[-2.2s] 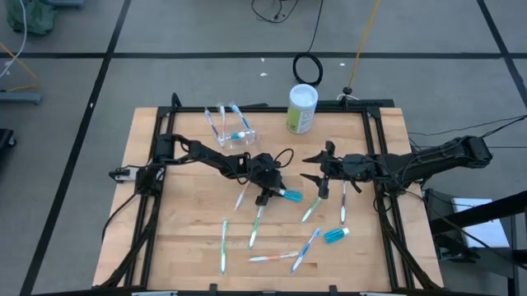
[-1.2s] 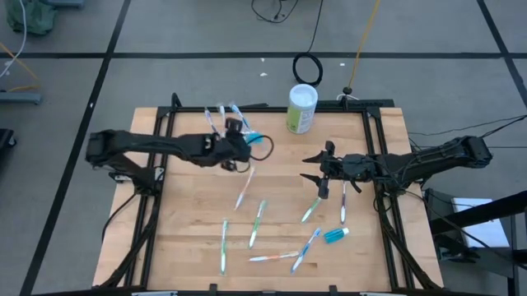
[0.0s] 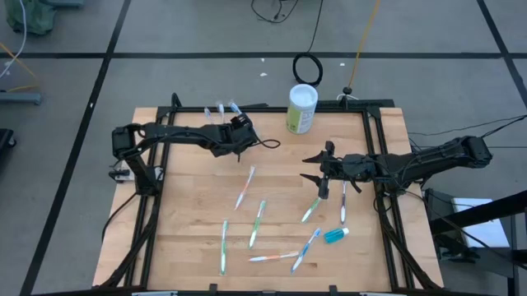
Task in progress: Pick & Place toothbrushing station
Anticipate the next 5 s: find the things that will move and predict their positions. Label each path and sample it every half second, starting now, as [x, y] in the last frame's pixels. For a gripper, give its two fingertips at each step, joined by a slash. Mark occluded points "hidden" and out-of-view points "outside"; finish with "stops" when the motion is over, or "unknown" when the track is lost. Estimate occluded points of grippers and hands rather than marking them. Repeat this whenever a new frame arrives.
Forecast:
robot's left gripper: [235, 119]/[227, 125] [240, 116]/[236, 126] [234, 116]/[236, 122] [230, 124]/[230, 124] [225, 123]/[225, 123] [227, 122]/[227, 122] [226, 123]/[226, 123] [237, 123]/[237, 123] [249, 119]/[249, 119] [230, 116]/[230, 116] [228, 152]/[229, 153]
robot's right gripper: [300, 174]/[303, 162] [300, 174]/[303, 162] [300, 174]/[303, 162] [300, 174]/[303, 162] [300, 174]/[303, 162] [300, 174]/[303, 162] [300, 174]/[303, 162] [300, 174]/[302, 162] [297, 175]/[299, 163] [280, 204]/[278, 191] [278, 203]/[279, 192]

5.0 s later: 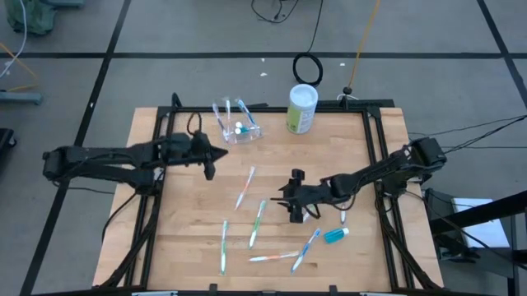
orange and white toothbrush: [245, 188] [245, 188] [245, 188] [245, 187] [245, 187] [248, 180] [260, 165] [256, 146] [253, 127] [251, 117] [252, 117]
robot's left gripper: [228, 152]/[229, 153] [240, 170]/[243, 176] [252, 172]/[255, 176] [253, 167]/[257, 171] [249, 166]/[254, 170] [253, 167]/[255, 169] [267, 133]/[267, 133] [244, 86]/[245, 86] [252, 93]/[253, 93] [250, 106]/[254, 109] [242, 116]/[250, 124]

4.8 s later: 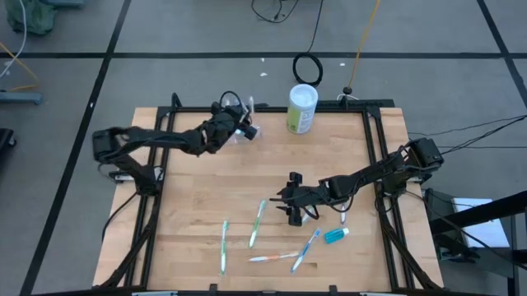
green and white toothbrush: [257, 224] [257, 224] [257, 224] [257, 224] [256, 224] [257, 221] [261, 221] [264, 208] [243, 172] [217, 130] [217, 112]
robot's left gripper: [242, 105]/[250, 111] [253, 157]/[256, 167] [253, 193]/[258, 201] [262, 199]/[267, 205] [260, 196]/[265, 203] [262, 195]/[264, 198] [266, 196]/[266, 196] [271, 188]/[271, 188] [253, 148]/[253, 148] [224, 111]/[225, 111] [213, 89]/[213, 90]
robot's right gripper: [276, 206]/[277, 195] [276, 206]/[277, 195] [283, 206]/[285, 196] [287, 205]/[288, 194] stops

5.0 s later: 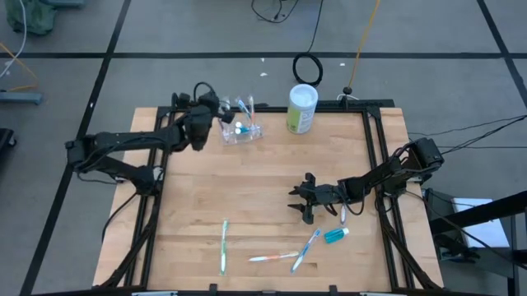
green and white toothbrush: [217, 112] [224, 118] stops
robot's left gripper: [213, 89]/[213, 90] [223, 100]/[223, 100] [226, 104]/[227, 104] [224, 110]/[228, 112] [227, 118]/[233, 121] [255, 163]/[259, 168] [262, 170]/[265, 176] stops
robot's right gripper: [287, 205]/[289, 194] [287, 205]/[289, 194] [287, 205]/[289, 194] [287, 205]/[289, 194] [287, 205]/[289, 194] [287, 205]/[289, 194] [285, 204]/[286, 194] [302, 228]/[300, 216] [327, 222]/[330, 211] [342, 187]/[351, 181] [340, 187]/[345, 183]

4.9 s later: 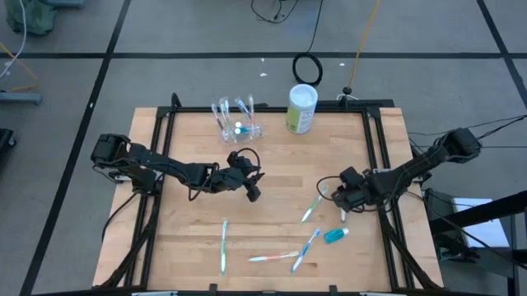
purple and white toothbrush: [343, 201] [348, 198] [328, 178] [306, 159] [294, 161] [288, 165] [286, 165] [285, 163] [285, 163] [285, 162] [277, 142]
robot's left gripper: [262, 168]/[265, 173] [262, 168]/[265, 173] [262, 167]/[265, 173] [251, 143]/[255, 149] [274, 166]/[275, 173] [278, 160]/[279, 166] [282, 158]/[283, 164] [282, 158]/[282, 160] [280, 159]/[280, 160] [279, 155]/[279, 156] [277, 148]/[277, 148]
robot's right gripper: [340, 187]/[347, 182] [336, 186]/[338, 185] [313, 167]/[313, 167] [302, 145]/[302, 144] [285, 152]/[285, 151] [280, 156]/[280, 156] [278, 158]/[278, 157] [278, 155]/[278, 154] [277, 157]/[277, 156] [277, 160]/[277, 155] [287, 159]/[288, 154]

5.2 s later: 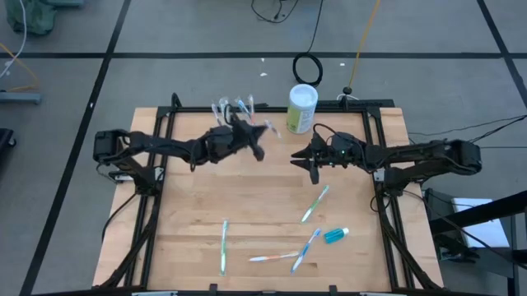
purple and white toothbrush: [272, 128] [256, 114] [255, 113] [254, 115] [253, 115] [254, 115] [256, 116] stops
robot's left gripper: [267, 126]/[267, 126] [252, 110]/[252, 110] [251, 105]/[251, 105] [248, 107]/[248, 107] [249, 112]/[249, 112] [249, 112]/[250, 113] [247, 114]/[251, 117] [262, 136]/[265, 142] [268, 192]/[268, 199] [228, 221]/[232, 227] [216, 228]/[221, 232]
robot's right gripper: [291, 161]/[291, 156] [291, 161]/[291, 156] [291, 161]/[291, 156] [291, 161]/[291, 156] [291, 160]/[291, 155] [291, 160]/[291, 155] [291, 161]/[291, 156] [288, 167]/[288, 162] [286, 164]/[287, 159] [286, 166]/[287, 161] [286, 172]/[286, 166]

